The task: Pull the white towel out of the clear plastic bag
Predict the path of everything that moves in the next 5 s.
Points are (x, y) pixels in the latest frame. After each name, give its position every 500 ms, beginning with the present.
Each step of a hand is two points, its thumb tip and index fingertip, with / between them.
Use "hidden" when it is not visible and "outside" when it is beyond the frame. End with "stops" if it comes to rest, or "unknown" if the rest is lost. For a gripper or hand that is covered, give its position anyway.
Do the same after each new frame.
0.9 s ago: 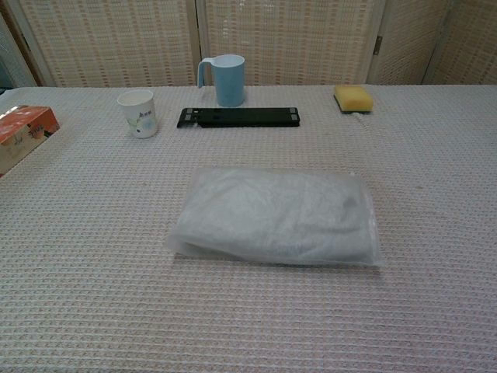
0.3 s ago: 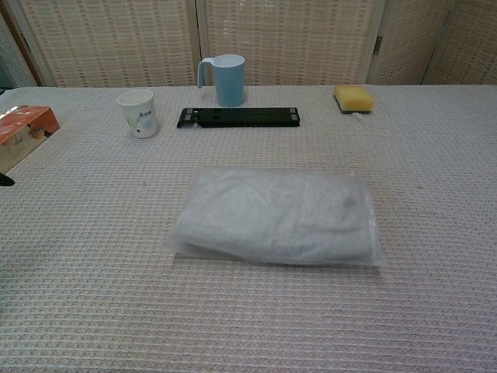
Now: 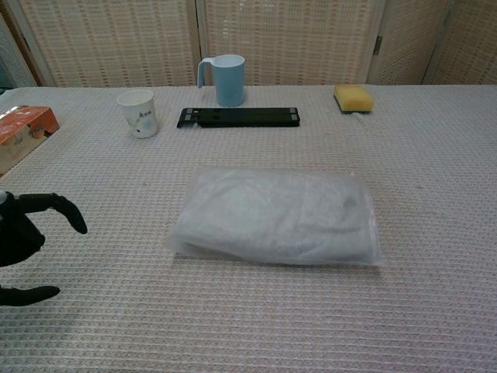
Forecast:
left robot hand: (59, 291)/(85, 232) (129, 241)/(138, 222) (159, 255)/(167, 220) (176, 249)/(182, 220) (189, 234)/(186, 228) (189, 239)/(185, 234) (188, 236)/(184, 231) (186, 233)/(182, 228) (184, 229)/(180, 224) (183, 224)/(179, 219) (175, 216)/(172, 210)
right robot hand: outside outside outside outside outside outside (421, 225)/(409, 200) (384, 225)/(377, 202) (361, 230)/(354, 200) (352, 225)/(345, 203) (366, 215)/(361, 204)

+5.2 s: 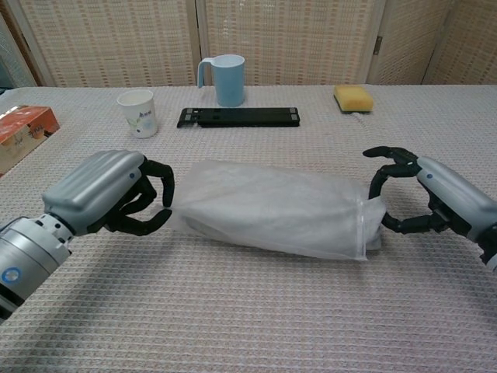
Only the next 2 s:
clear plastic bag: (268, 210) (226, 202) (185, 195) (170, 196) (173, 196)
white towel: (282, 211) (348, 209) (410, 200) (438, 198) (443, 207)
left robot hand: (170, 211)/(167, 206) (125, 192)/(121, 186) (85, 189)/(88, 169) (76, 215)/(96, 159) (9, 244)/(51, 163)
right robot hand: (377, 211)/(374, 204) (448, 179)/(444, 172) (495, 153)/(494, 146) outside outside

